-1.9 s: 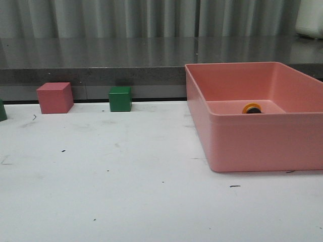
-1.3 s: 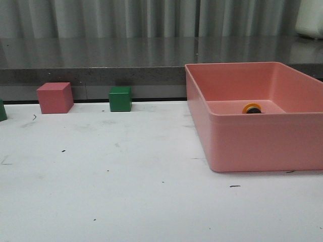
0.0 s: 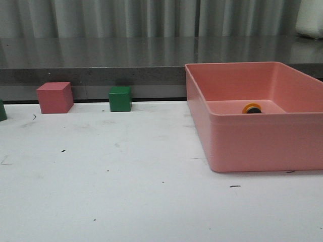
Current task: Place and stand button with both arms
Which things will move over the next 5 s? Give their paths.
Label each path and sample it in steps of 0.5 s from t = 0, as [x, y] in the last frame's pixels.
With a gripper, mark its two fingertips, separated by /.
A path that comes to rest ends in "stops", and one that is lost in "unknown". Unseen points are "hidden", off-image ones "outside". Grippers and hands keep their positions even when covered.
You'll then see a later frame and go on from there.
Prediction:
yellow-capped push button: [256, 120] [256, 120] [256, 120] [256, 120] [256, 120] [256, 120] [257, 120] [256, 113] [239, 70] [165, 79] [113, 113]
robot's right gripper: outside outside outside outside [281, 70]/[316, 69] [252, 105]/[282, 102] [249, 127]/[277, 125] [253, 125]/[269, 124] [231, 76]/[248, 76] [155, 85]/[175, 84] [103, 119]/[123, 118]

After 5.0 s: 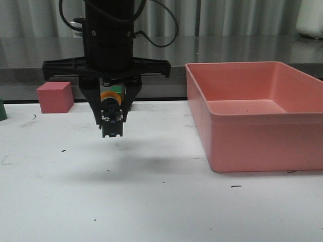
yellow-capped push button: [112, 113] [111, 138] [110, 142] [110, 146] stops
robot's left gripper: outside outside outside outside outside outside outside outside outside/[15, 51] [60, 97]/[99, 97] [95, 119]/[131, 118]
robot's right gripper: [102, 120]/[122, 119] [100, 145]/[120, 144] [95, 146]/[118, 146] [78, 82]/[109, 82] outside outside outside stops

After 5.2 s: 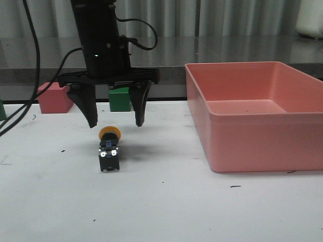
yellow-capped push button: [110, 148] [110, 148] [109, 144] [106, 121] [46, 83] [10, 84] [7, 90] [15, 93] [31, 104] [49, 118] [56, 127]
robot's left gripper: [101, 127]/[135, 127] [96, 141]/[130, 140] [100, 153]/[128, 153] [104, 141]/[122, 141] [57, 78]/[76, 80] [8, 72]/[26, 73] [7, 79]/[28, 84] [14, 81]/[34, 86] [28, 101]/[47, 104] [50, 118]/[68, 121] [60, 125]/[77, 128]

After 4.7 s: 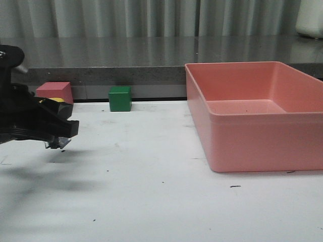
yellow-capped push button: [56, 124] [56, 129] [57, 135] [58, 138] stops
robot's left gripper: [56, 117]/[74, 120] [61, 130]/[78, 133] [59, 129]/[81, 133] [50, 107]/[77, 110] outside outside stops

